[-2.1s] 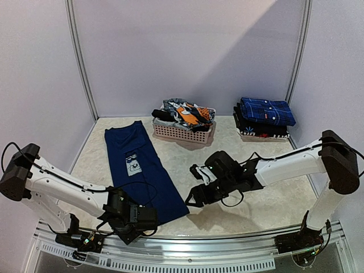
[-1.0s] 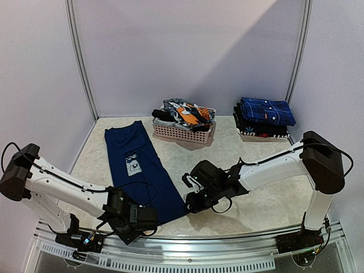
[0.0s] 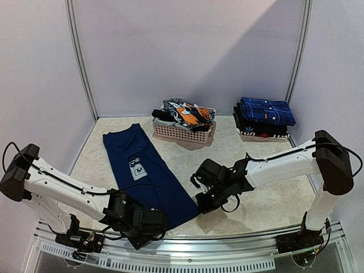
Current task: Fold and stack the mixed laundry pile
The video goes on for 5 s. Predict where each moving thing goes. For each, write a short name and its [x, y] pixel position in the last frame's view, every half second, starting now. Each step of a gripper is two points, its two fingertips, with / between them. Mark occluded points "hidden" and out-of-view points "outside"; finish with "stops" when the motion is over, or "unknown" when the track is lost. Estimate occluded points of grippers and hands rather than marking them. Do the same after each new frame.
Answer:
navy blue T-shirt: [148, 179] [147, 176] [143, 169] [140, 164] [139, 163] stops
robot's left gripper: [142, 238]/[142, 239] [146, 230]/[147, 230] [138, 205]/[138, 206] [127, 191]/[128, 191] [122, 174]/[123, 175] [120, 171]/[120, 171] [118, 170]/[119, 170] [118, 172]/[118, 172] [116, 173]/[117, 173] [116, 174]/[117, 175] [104, 165]/[114, 166]
robot's right gripper: [199, 210]/[199, 210] [200, 196]/[200, 196] [189, 168]/[189, 168] [175, 150]/[175, 150] [172, 143]/[172, 143] [167, 144]/[167, 144] [163, 144]/[163, 144] [162, 144]/[162, 144] [161, 149]/[162, 149] [157, 149]/[165, 149] [167, 145]/[176, 144]

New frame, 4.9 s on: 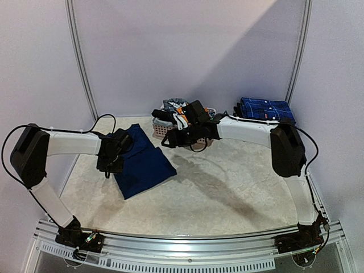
navy blue T-shirt: [138, 161] [138, 161] [138, 161] [138, 161] [138, 161] [138, 161] [138, 161] [138, 161] [138, 161] [143, 165] [149, 169]
robot's left gripper: [107, 168]/[114, 170] [118, 162]/[129, 166] [130, 181]/[134, 183] [131, 192]/[133, 193] [131, 195]/[134, 197] [126, 189]/[135, 193] [124, 188]/[132, 192] [125, 187]/[134, 191] [126, 188]/[134, 192] [136, 193]/[143, 198] [139, 201]/[146, 208]
robot's right gripper: [163, 144]/[172, 144] [173, 159]/[182, 157] [180, 174]/[189, 173] [180, 175]/[190, 174] [179, 174]/[190, 174] [174, 173]/[184, 174] [169, 171]/[176, 174] [168, 172]/[171, 173] [170, 174]/[171, 175] [176, 179]/[177, 180] [185, 185]/[185, 185]

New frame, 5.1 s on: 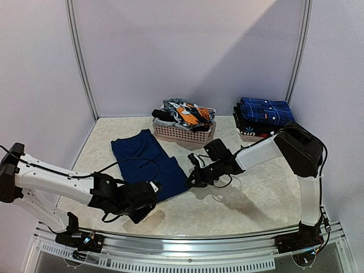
navy blue T-shirt: [150, 169] [151, 171] [151, 171] [151, 171] [151, 171] [152, 172] [154, 173] [156, 176] [164, 179] [169, 180] [163, 176]
robot's left gripper: [140, 203]/[147, 211] [145, 207]/[151, 215] [147, 208]/[152, 214] [141, 210]/[145, 215] [141, 211]/[144, 214] [143, 212]/[143, 212] [144, 214]/[144, 214] [156, 220]/[156, 220] [171, 225]/[171, 225] [173, 223]/[173, 223] [157, 202]/[157, 202]
robot's right gripper: [186, 185]/[186, 185] [189, 186]/[189, 186] [189, 186]/[189, 186] [188, 186]/[189, 186] [188, 186]/[189, 186] [188, 186]/[189, 186] [189, 186]/[190, 186] [199, 191]/[199, 191] [214, 194]/[214, 194] [217, 179]/[217, 179] [205, 161]/[206, 161]

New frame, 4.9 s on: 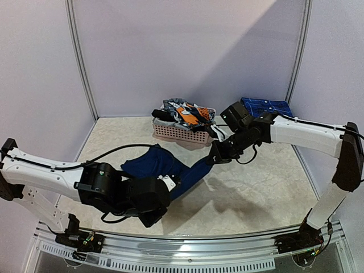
navy blue T-shirt: [164, 176] [161, 174] [160, 172] [159, 170] [158, 169] [158, 169] stops
robot's left gripper: [161, 207]/[161, 207] [144, 188]/[144, 188] [134, 178]/[134, 178] [128, 168]/[128, 168] [124, 163]/[124, 163] [121, 163]/[121, 163] [120, 168]/[120, 168] [120, 173]/[120, 173] [122, 171]/[122, 171] [119, 167]/[121, 167] [116, 155]/[129, 158]
robot's right gripper: [207, 163]/[208, 163] [196, 152]/[197, 152] [189, 146]/[190, 146] [184, 140]/[184, 140] [179, 138]/[179, 138] [173, 139]/[173, 140] [169, 139]/[172, 141] [183, 131]/[187, 135] [189, 131]/[195, 134] [195, 139]/[202, 141] [202, 145]/[209, 147]

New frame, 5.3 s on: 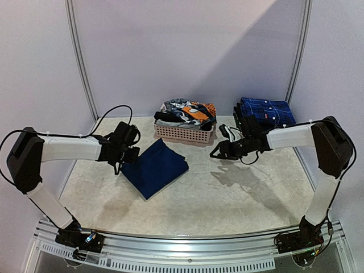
navy blue T-shirt: [155, 169] [155, 169] [155, 169] [155, 169] [154, 168] [154, 166] [154, 166] [154, 166] [160, 170] [173, 181] [175, 184]
robot's left gripper: [124, 151]/[135, 154] [129, 148]/[142, 152] [134, 149]/[145, 154] [143, 157]/[144, 157] [143, 152]/[143, 152] [145, 152]/[145, 152] [137, 151]/[145, 155] [140, 154]/[146, 157] [148, 156]/[154, 159] [171, 166]/[175, 171] [169, 159]/[177, 167]
robot's right gripper: [210, 156]/[218, 156] [215, 155]/[222, 156] [215, 154]/[223, 155] [215, 154]/[223, 155] [215, 154]/[223, 154] [215, 154]/[223, 155] [215, 154]/[223, 155] [216, 154]/[223, 155] [218, 153]/[226, 154] [224, 153]/[231, 154] [218, 156]/[224, 155]

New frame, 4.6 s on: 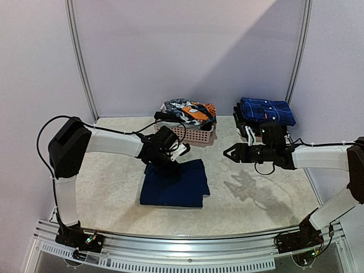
robot's left gripper: [173, 167]/[177, 172] [165, 157]/[173, 165] [154, 161]/[164, 169] [156, 169]/[166, 176] [157, 172]/[166, 180] [155, 175]/[165, 182] [148, 171]/[157, 177] [147, 162]/[156, 166] [146, 161]/[156, 165] [141, 163]/[151, 167] [135, 172]/[145, 175]
robot's right gripper: [224, 154]/[231, 154] [215, 157]/[220, 156] [196, 156]/[202, 154] [190, 160]/[195, 159] [189, 165]/[194, 164] [195, 166]/[200, 166] [196, 165]/[201, 165] [198, 166]/[203, 166] [204, 169]/[215, 169] [200, 176]/[211, 178] [194, 181]/[206, 183]

